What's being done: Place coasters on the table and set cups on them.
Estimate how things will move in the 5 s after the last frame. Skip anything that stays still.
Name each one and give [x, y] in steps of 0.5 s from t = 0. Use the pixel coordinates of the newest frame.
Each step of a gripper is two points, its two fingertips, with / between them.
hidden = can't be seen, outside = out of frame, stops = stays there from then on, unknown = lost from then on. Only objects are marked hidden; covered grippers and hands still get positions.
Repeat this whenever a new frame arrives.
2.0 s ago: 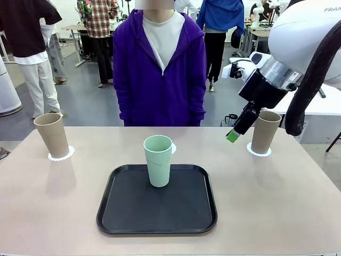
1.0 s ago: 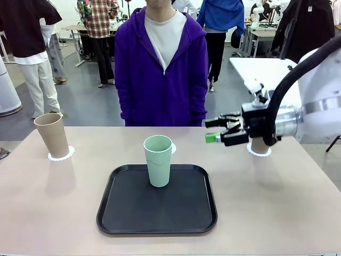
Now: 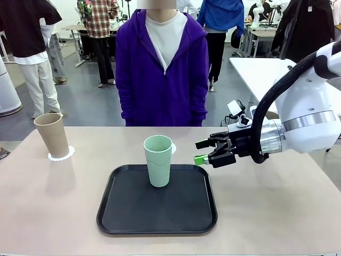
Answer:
light green cup: [158, 161] [158, 161] [158, 161] [158, 161] [158, 161] [158, 161] [158, 161] [158, 161] [155, 162] [155, 162] [156, 154]
robot's right gripper: [196, 147]/[195, 161] [194, 153]/[194, 167] [187, 162]/[189, 178] [175, 157]/[177, 172] [171, 159]/[173, 174] [166, 159]/[168, 174] [164, 160]/[165, 175] [160, 162]/[162, 176] [153, 165]/[155, 180] [148, 171]/[149, 175] [151, 165]/[152, 176]

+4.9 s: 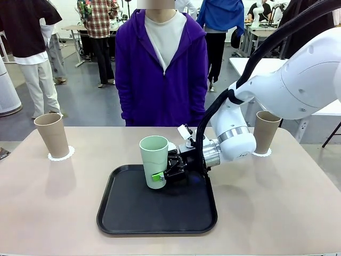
light green cup: [155, 162] [160, 125] [160, 102] [161, 99] [160, 100] [158, 101] [160, 101] [161, 102] [166, 109] [166, 120] [165, 127]
robot's right gripper: [150, 167]/[151, 177] [155, 140]/[153, 150] [157, 108]/[153, 119] [159, 108]/[155, 119] [169, 102]/[165, 109] [154, 108]/[151, 115] [159, 107]/[156, 114] [159, 108]/[156, 115] [163, 115]/[162, 123] [161, 125]/[163, 133] [161, 133]/[163, 140]

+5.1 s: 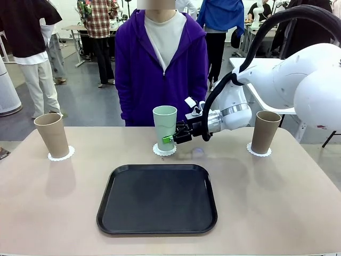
robot's right gripper: [161, 133]/[163, 140] [161, 133]/[162, 140] [160, 134]/[161, 142] [161, 134]/[163, 143] [161, 136]/[164, 145] [163, 135]/[165, 145] [167, 132]/[169, 142] [170, 131]/[171, 140] [170, 131]/[172, 141] [173, 133]/[174, 143] [180, 131]/[180, 140]

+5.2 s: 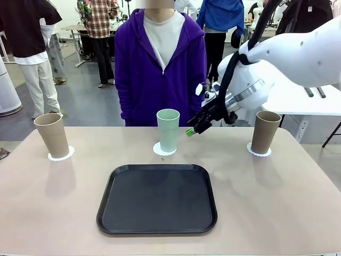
robot's right gripper: [188, 126]/[186, 135] [209, 112]/[198, 120] [212, 101]/[196, 109] [212, 100]/[197, 108] [212, 100]/[197, 108] [219, 102]/[203, 109] [284, 122]/[262, 124] [288, 120]/[272, 111] [318, 130]/[318, 106] [330, 148]/[334, 123] [330, 153]/[334, 129]

